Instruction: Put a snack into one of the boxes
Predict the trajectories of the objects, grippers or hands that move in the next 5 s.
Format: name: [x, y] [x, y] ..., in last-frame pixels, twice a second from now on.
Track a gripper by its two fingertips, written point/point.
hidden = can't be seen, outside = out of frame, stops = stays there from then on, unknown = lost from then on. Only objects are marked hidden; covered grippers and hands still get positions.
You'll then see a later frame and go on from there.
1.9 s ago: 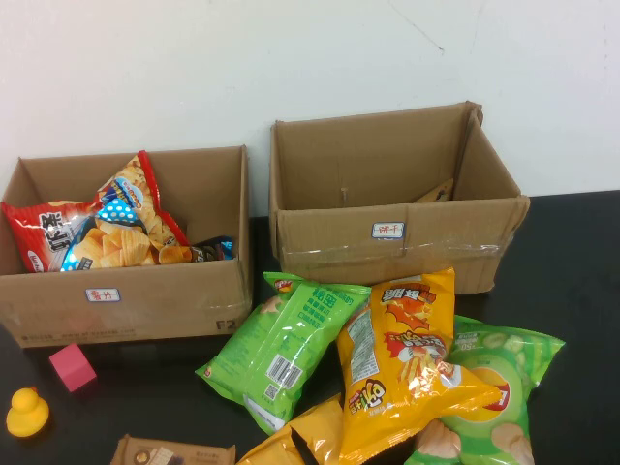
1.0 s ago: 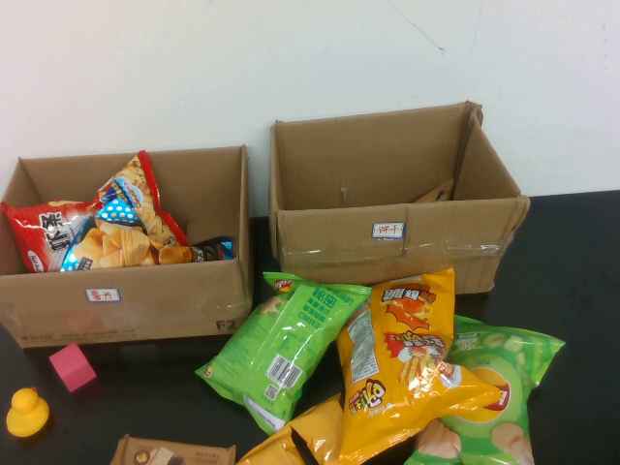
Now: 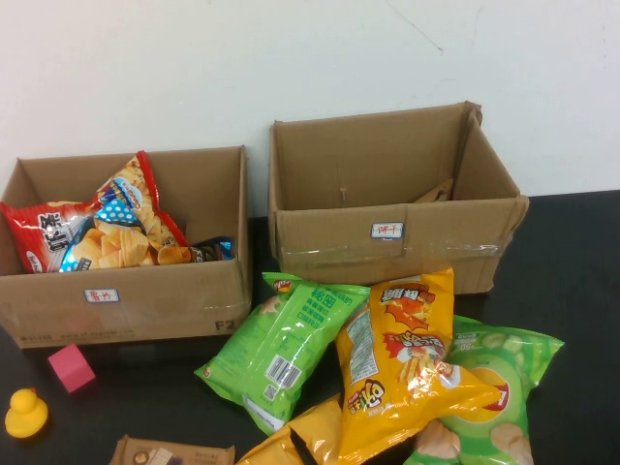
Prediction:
large yellow chip bag: [404, 363] [404, 363] [404, 363] [404, 363] [404, 364] [398, 360] [347, 257] [296, 154] [232, 152] [188, 178] [156, 196]
green chip bag with barcode: [282, 347] [282, 347] [282, 347] [282, 347] [282, 347] [277, 348] [268, 363] [260, 379] stops
robot's right gripper: outside outside outside [593, 357]/outside [432, 380]/[468, 328] [402, 401]/[435, 360] [417, 322]/[420, 319] [334, 171]/[337, 168] [177, 157]/[180, 154] [154, 225]/[185, 195] [154, 128]/[156, 127]

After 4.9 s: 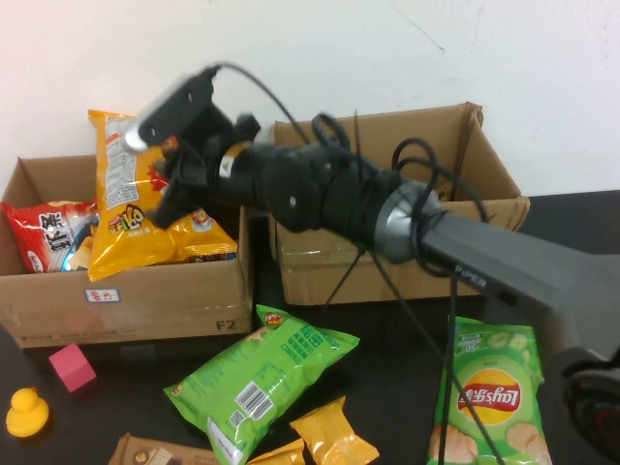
small yellow snack packet: [332, 437] [332, 437] [332, 437] [332, 437] [332, 437] [332, 437] [332, 437] [336, 437] [336, 329] [366, 169] hidden
taped cardboard box: [391, 204] [391, 204] [393, 204] [398, 204] [402, 204] stops
robot's right gripper: [159, 162]/[166, 154] [161, 174]/[161, 174] [198, 227]/[198, 227] [174, 149]/[174, 149] [331, 288]/[331, 288] [438, 413]/[439, 411] [336, 461]/[373, 417] [307, 463]/[343, 426] [330, 382]/[343, 364] [375, 108]/[393, 92] [422, 114]/[434, 106]

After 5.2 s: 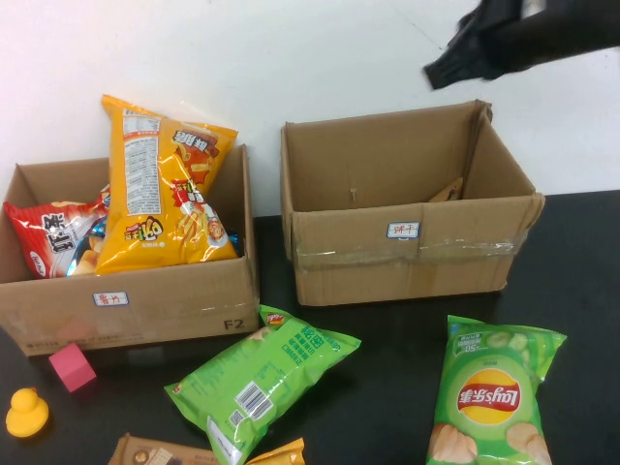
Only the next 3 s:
robot's right gripper: [460, 50]/[461, 49] outside outside outside outside stops

